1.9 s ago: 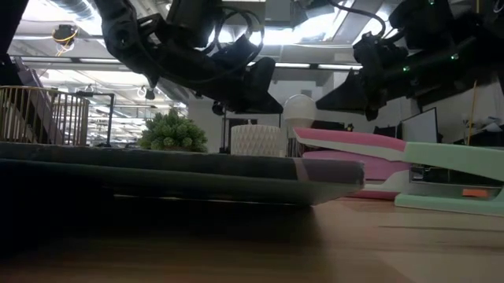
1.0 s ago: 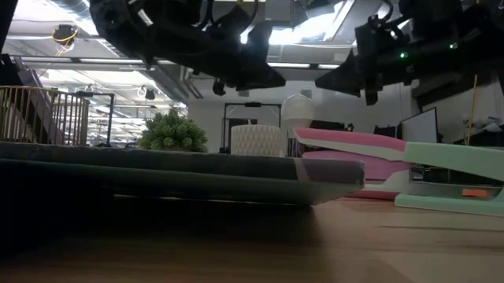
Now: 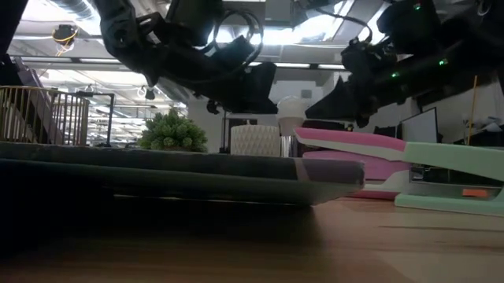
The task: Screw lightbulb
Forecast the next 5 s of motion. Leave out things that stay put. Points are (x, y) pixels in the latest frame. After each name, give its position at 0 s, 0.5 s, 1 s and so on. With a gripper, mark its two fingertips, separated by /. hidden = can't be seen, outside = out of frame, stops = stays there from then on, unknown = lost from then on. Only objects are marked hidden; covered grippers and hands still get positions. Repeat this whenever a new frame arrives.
robot's left gripper: (276, 111)/(276, 111) (275, 111)/(275, 111) (281, 101)/(281, 101) (280, 104)/(280, 104) (275, 109)/(275, 109) (280, 90)/(280, 90) (285, 108)/(285, 108) (278, 111)/(278, 111) (274, 111)/(274, 111) (281, 85)/(281, 85) (280, 109)/(280, 109)
robot's right gripper: (305, 102)/(305, 104) (305, 91)/(305, 93) (310, 89)/(311, 90) (306, 94)/(307, 96) (303, 90)/(304, 92) (306, 64)/(306, 66) (309, 90)/(310, 91) (305, 98)/(306, 100) (302, 87)/(303, 89) (310, 76)/(311, 78) (305, 100)/(306, 101)

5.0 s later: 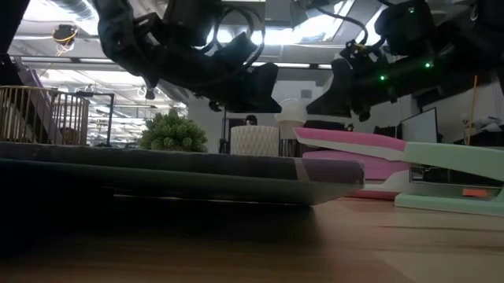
robot's left gripper: (280, 109)/(280, 109) (274, 114)/(274, 114) (278, 84)/(278, 84) (283, 95)/(283, 95) (278, 105)/(278, 105) (272, 112)/(272, 112) (269, 116)/(269, 116) (267, 114)/(267, 114) (276, 103)/(276, 103) (277, 114)/(277, 114) (286, 115)/(286, 115)
robot's right gripper: (305, 100)/(306, 101) (302, 95)/(303, 97) (304, 72)/(305, 74) (311, 93)/(312, 94) (305, 103)/(306, 104) (294, 97)/(295, 99) (296, 92)/(297, 93) (297, 88)/(298, 89) (297, 81)/(298, 82) (302, 102)/(303, 103) (307, 107)/(308, 108)

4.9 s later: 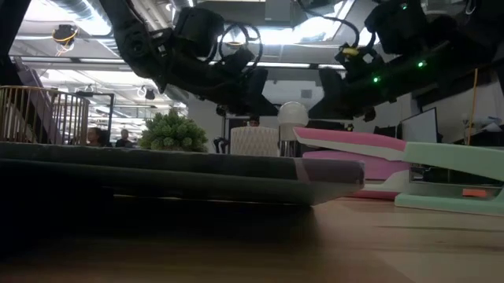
robot's left gripper: (281, 114)/(281, 114) (289, 101)/(289, 101) (276, 83)/(276, 83) (270, 112)/(270, 112) (280, 109)/(280, 109) (290, 84)/(290, 84) (275, 88)/(275, 88) (274, 110)/(274, 110) (282, 106)/(282, 106) (289, 75)/(289, 75) (277, 88)/(277, 88)
robot's right gripper: (306, 106)/(307, 107) (305, 108)/(307, 109) (305, 69)/(306, 70) (297, 98)/(298, 99) (306, 103)/(307, 103) (305, 98)/(306, 98) (307, 58)/(308, 60) (301, 91)/(303, 92) (303, 98)/(305, 99) (305, 74)/(306, 75) (302, 65)/(303, 67)

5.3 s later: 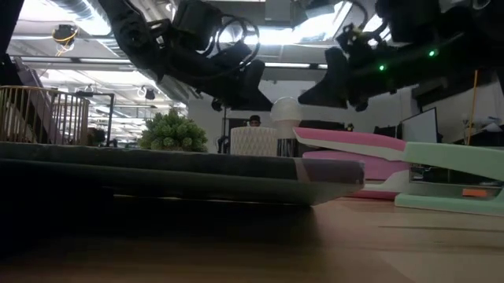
robot's left gripper: (273, 108)/(273, 108) (277, 107)/(277, 107) (285, 97)/(285, 97) (280, 84)/(280, 84) (272, 109)/(272, 109) (274, 108)/(274, 108) (278, 106)/(278, 106) (279, 101)/(279, 101) (280, 80)/(280, 80) (277, 110)/(277, 110) (281, 108)/(281, 108)
robot's right gripper: (299, 89)/(300, 90) (301, 96)/(302, 97) (301, 99)/(303, 100) (299, 69)/(300, 70) (297, 93)/(298, 94) (299, 97)/(300, 98) (302, 99)/(304, 100) (302, 94)/(304, 95) (298, 59)/(298, 61) (304, 84)/(305, 86) (308, 94)/(309, 95)

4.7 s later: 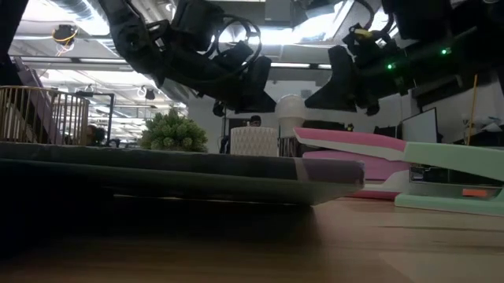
robot's left gripper: (279, 109)/(279, 109) (284, 105)/(284, 105) (285, 100)/(285, 100) (286, 85)/(286, 85) (278, 105)/(278, 105) (280, 109)/(280, 109) (286, 105)/(286, 105) (291, 96)/(291, 96) (295, 73)/(295, 73) (290, 53)/(290, 53) (288, 85)/(288, 85)
robot's right gripper: (305, 93)/(307, 94) (311, 95)/(313, 96) (308, 87)/(309, 88) (315, 41)/(316, 43) (310, 75)/(312, 76) (309, 90)/(310, 91) (315, 96)/(317, 97) (316, 100)/(318, 101) (323, 56)/(324, 57) (340, 14)/(341, 15) (329, 65)/(330, 66)

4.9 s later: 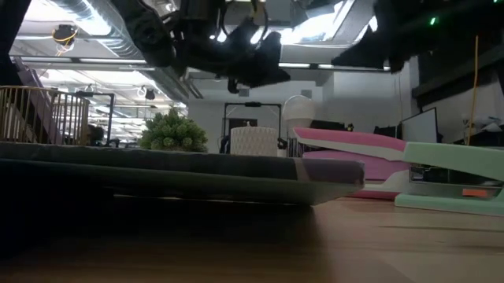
robot's left gripper: (289, 78)/(289, 78) (284, 105)/(284, 105) (288, 107)/(288, 107) (292, 105)/(292, 105) (293, 104)/(293, 104) (293, 104)/(293, 104) (291, 104)/(291, 104) (293, 98)/(293, 98) stops
robot's right gripper: (332, 51)/(333, 52) (316, 98)/(318, 99) (317, 104)/(318, 105) (314, 110)/(315, 111) (309, 105)/(311, 105) (307, 99)/(309, 100) (309, 101)/(310, 102) (308, 100)/(310, 101) (306, 93)/(307, 94) stops

